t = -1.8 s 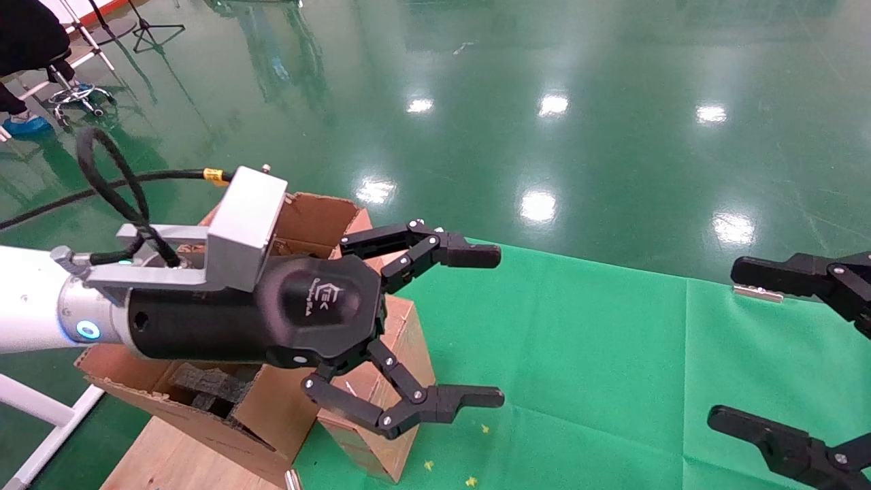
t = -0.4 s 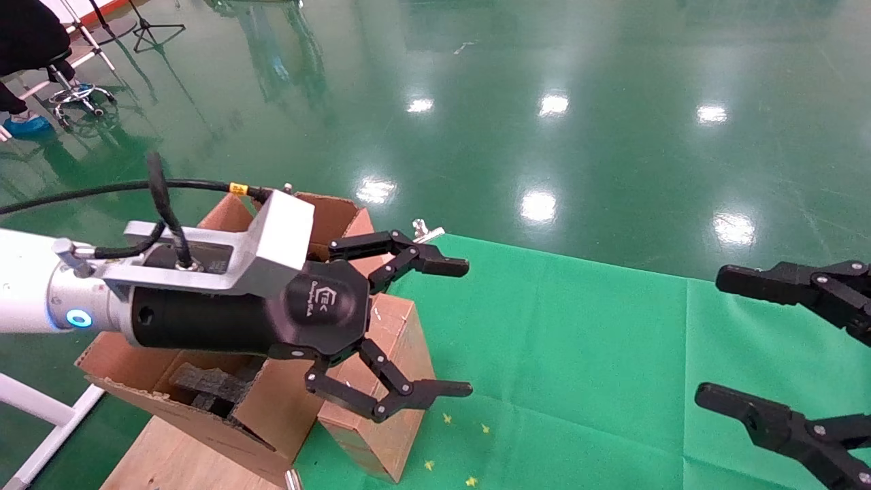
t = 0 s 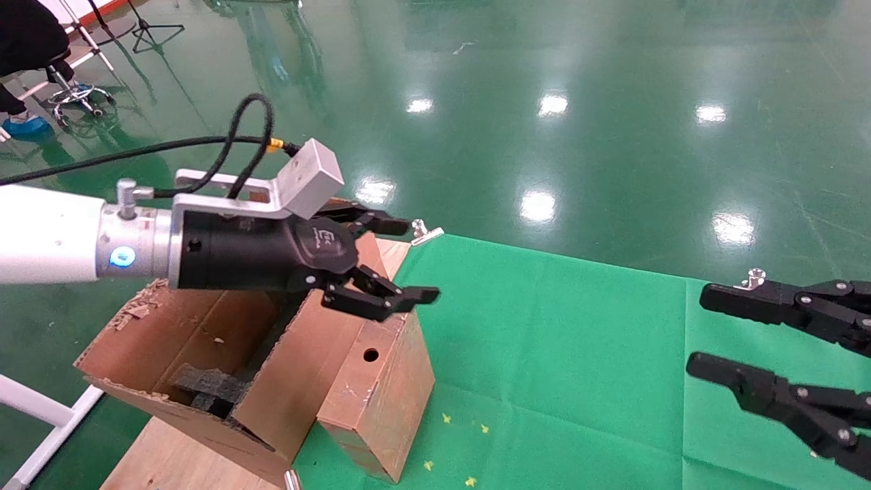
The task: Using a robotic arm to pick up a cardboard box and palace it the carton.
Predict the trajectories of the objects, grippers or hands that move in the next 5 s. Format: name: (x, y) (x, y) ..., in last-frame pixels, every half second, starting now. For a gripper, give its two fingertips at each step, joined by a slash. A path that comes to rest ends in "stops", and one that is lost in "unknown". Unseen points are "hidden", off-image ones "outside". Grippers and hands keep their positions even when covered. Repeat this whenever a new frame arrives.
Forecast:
small cardboard box: (378, 388) (378, 388) (378, 388) (378, 388) (378, 388) (377, 388) (372, 389) (369, 308) (270, 195) (189, 219) (181, 293)
robot's left gripper: (436, 297)/(418, 236) (416, 308)/(393, 259) (387, 362)/(366, 314) (385, 386)/(365, 335) (394, 383)/(372, 334) (395, 383)/(373, 335) (395, 378)/(378, 340) (392, 317)/(382, 298) (292, 131)/(279, 119) (186, 199)/(173, 189) (173, 240)/(160, 232)
robot's right gripper: (838, 417)/(848, 332) (828, 384)/(832, 354) (828, 372)/(829, 364) (828, 372)/(829, 365) (828, 372)/(829, 365) (828, 377)/(830, 360) (833, 404)/(842, 339) (854, 443)/(867, 319) (869, 462)/outside stops

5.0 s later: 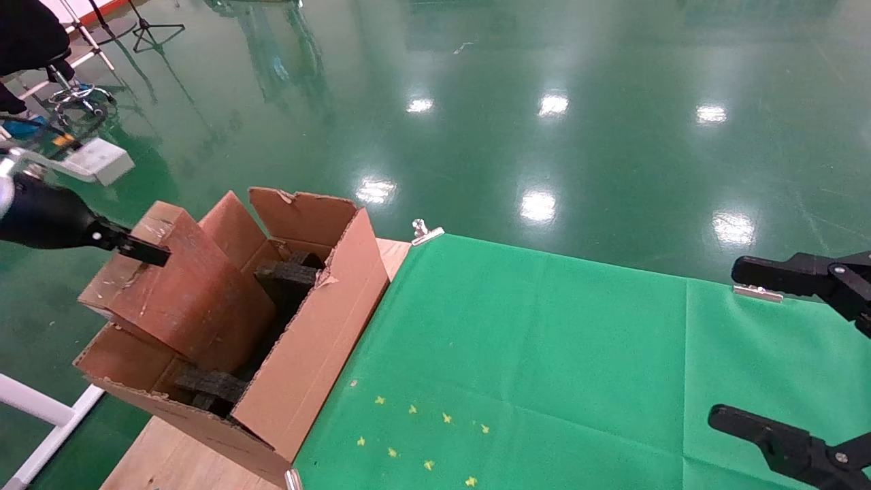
small cardboard box: (181, 293) (196, 309) (208, 324) (210, 327) (248, 342) stops
robot's left gripper: (173, 240)/(160, 232) (192, 269)/(181, 261) (205, 305)/(196, 299) (207, 309)/(196, 302) (210, 306)/(191, 293) (225, 242)/(195, 220) (248, 232)/(215, 206) (332, 241)/(307, 211) (408, 258)/(388, 217) (467, 295)/(454, 230) (496, 378)/(494, 265)

